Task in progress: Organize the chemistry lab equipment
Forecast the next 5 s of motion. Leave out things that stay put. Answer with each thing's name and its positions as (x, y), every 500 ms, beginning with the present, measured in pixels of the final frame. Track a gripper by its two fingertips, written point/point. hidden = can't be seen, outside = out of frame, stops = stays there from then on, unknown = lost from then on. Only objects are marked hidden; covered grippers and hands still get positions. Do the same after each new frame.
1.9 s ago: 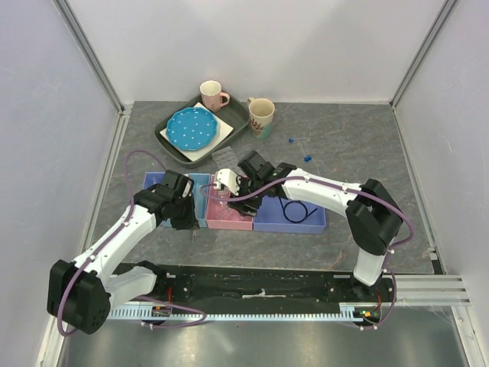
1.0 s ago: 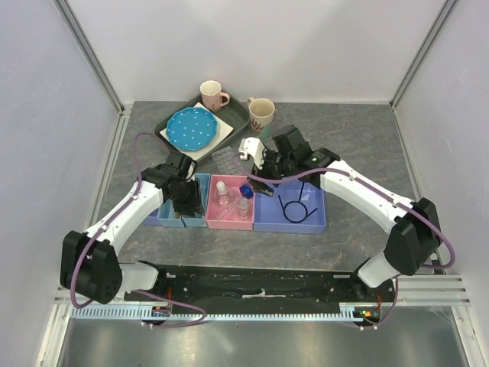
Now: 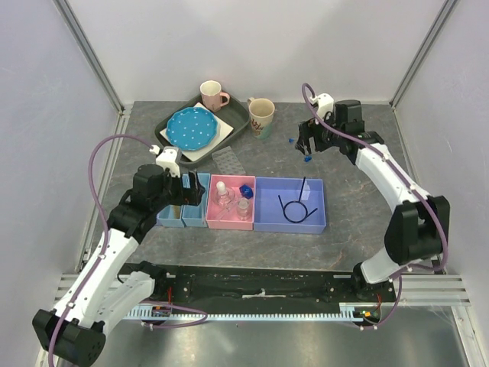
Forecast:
clear test tube with blue cap: (306, 150) (306, 150) (306, 150) (306, 150) (309, 149) (317, 149) (330, 149) (316, 126) (311, 126) (309, 128) (305, 133)
robot's left gripper: (178, 185)/(203, 188) (176, 184)/(201, 188) (171, 184)/(197, 186) (169, 183)/(195, 186) (169, 183)/(195, 186) (169, 183)/(195, 186) (199, 173)/(218, 180) (260, 150)/(275, 154) (297, 145)/(312, 144) (303, 141)/(314, 140) (307, 141)/(308, 141)
robot's right gripper: (296, 146)/(314, 137) (299, 143)/(307, 139) (304, 144)/(309, 141) (307, 148)/(311, 146) (308, 151)/(313, 149) (315, 150)/(316, 150) (330, 146)/(331, 146) (314, 120)/(314, 121) (310, 126)/(310, 127) (308, 129)/(308, 129) (307, 133)/(307, 134)

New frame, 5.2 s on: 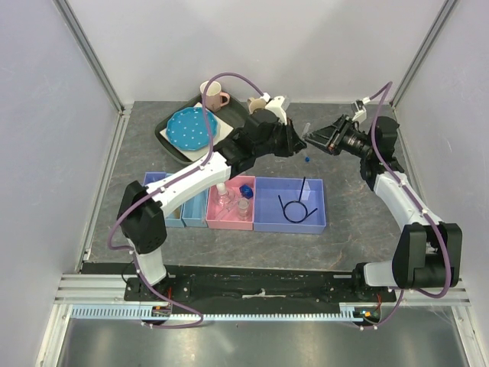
clear test tube with blue cap: (303, 135) (280, 160) (274, 192) (269, 200) (266, 200) (259, 191) (253, 182) (251, 178) (249, 177) (240, 168) (225, 151)
robot's left gripper: (303, 145)/(305, 145) (277, 170)/(278, 171) (270, 203)/(271, 203) (269, 208)/(270, 209) (257, 203)/(264, 204) (235, 188)/(243, 198) (240, 173)/(248, 183) (245, 171)/(250, 174) (250, 172)/(251, 172) (239, 162)/(240, 162) (224, 145)/(227, 145)
robot's right gripper: (304, 136)/(306, 139) (308, 156)/(319, 139) (292, 207)/(283, 181) (275, 205)/(272, 198) (273, 203)/(271, 200) (266, 201)/(265, 198) (255, 193)/(254, 191) (252, 190)/(252, 188) (252, 190)/(252, 188) (270, 186)/(272, 171) (296, 170)/(307, 152)

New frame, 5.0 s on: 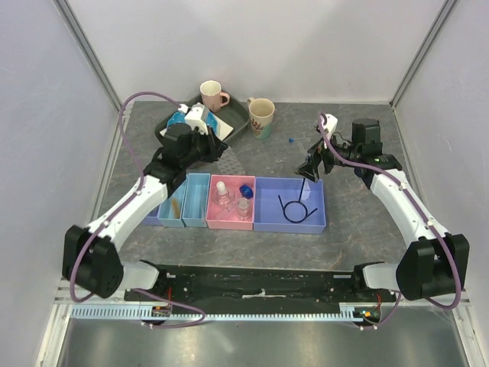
robot's left gripper: (224, 145)/(227, 145) (228, 139)/(230, 139) (228, 137)/(231, 137) (227, 140)/(229, 140) (225, 145)/(233, 146) (214, 132)/(232, 135) (177, 154)/(202, 156) (165, 164)/(192, 167) (161, 165)/(189, 168) (162, 165)/(189, 169) (169, 166)/(195, 171)
robot's right gripper: (295, 170)/(307, 152) (301, 178)/(313, 162) (302, 180)/(313, 164) (302, 181)/(313, 165) (303, 181)/(314, 165) (308, 179)/(321, 163) (308, 159)/(324, 147) (299, 146)/(308, 139) (302, 159)/(308, 155) (304, 159)/(309, 155) (309, 159)/(310, 159)

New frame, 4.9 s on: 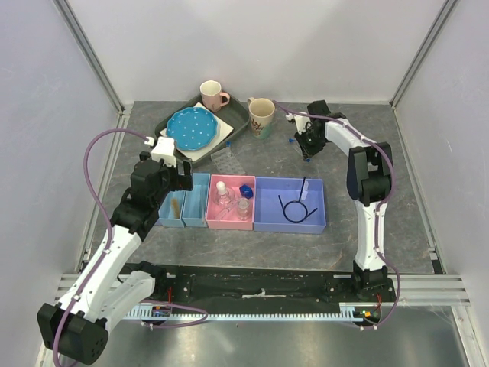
clear test tube with blue cap: (303, 151) (309, 137) (303, 131) (290, 137) (284, 146) (273, 159) (264, 179) (261, 197) (260, 205) (260, 207) (260, 209)
robot's left gripper: (164, 165)/(191, 169) (199, 169)/(220, 178) (231, 159)/(241, 166) (275, 146)/(283, 147) (287, 136)/(290, 137) (287, 144)/(288, 144) (268, 173)/(269, 173) (264, 202)/(264, 202) (263, 205)/(264, 205) stops
robot's right gripper: (307, 159)/(308, 158) (323, 157)/(324, 157) (304, 139)/(305, 138) (293, 147)/(294, 146) (288, 150)/(289, 150) (288, 162)/(292, 153) (308, 190)/(308, 162) (285, 207)/(272, 180) (271, 211)/(259, 191) (265, 205)/(260, 198) (264, 204)/(263, 201)

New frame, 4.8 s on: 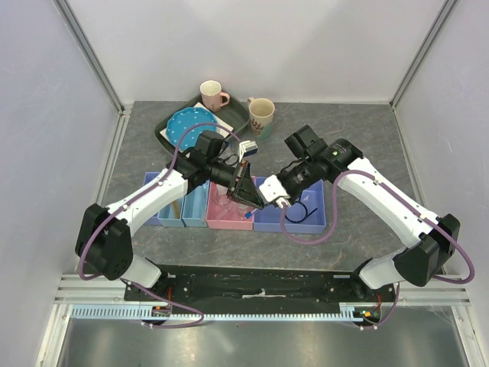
clear test tube with blue cap: (260, 208) (262, 212) (258, 201) (253, 193) (249, 185) (250, 183) (236, 165) (227, 158) (227, 157) (228, 155) hidden
robot's left gripper: (263, 207)/(264, 206) (250, 194)/(256, 196) (234, 180)/(242, 190) (243, 178)/(249, 187) (246, 180)/(250, 183) (248, 182)/(248, 182) (233, 155)/(234, 156) (227, 154)/(228, 154) (228, 151)/(228, 151) (230, 152)/(230, 152) (227, 146)/(228, 146)
robot's right gripper: (264, 204)/(262, 200) (268, 211)/(266, 208) (265, 204)/(264, 201) (259, 194)/(259, 192) (257, 191)/(256, 189) (258, 194)/(257, 186) (296, 163)/(304, 148) (318, 167)/(330, 153) stops

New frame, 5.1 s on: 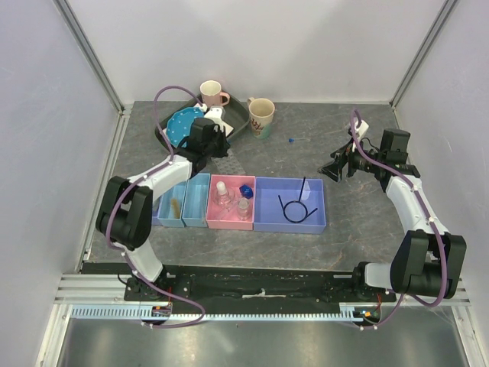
clear test tube with blue cap: (300, 139) (300, 139) (300, 139) (300, 139) (300, 139) (300, 139) (300, 139) (300, 141) (304, 152) (306, 148) (298, 152)
robot's left gripper: (228, 145)/(228, 145) (227, 146)/(228, 146) (229, 147)/(230, 147) (223, 145)/(233, 147) (195, 139)/(218, 141) (176, 157)/(201, 160) (175, 160)/(200, 163) (177, 161)/(201, 165) (191, 162)/(212, 166) (229, 170)/(237, 167) (268, 158)/(277, 154)
robot's right gripper: (318, 169)/(330, 155) (318, 170)/(330, 156) (319, 171)/(330, 157) (319, 172)/(331, 158) (320, 175)/(332, 161) (315, 143)/(324, 125) (299, 147)/(306, 131) (300, 145)/(304, 138) (305, 155)/(306, 154) (309, 147)/(310, 146) (297, 156)/(298, 155)

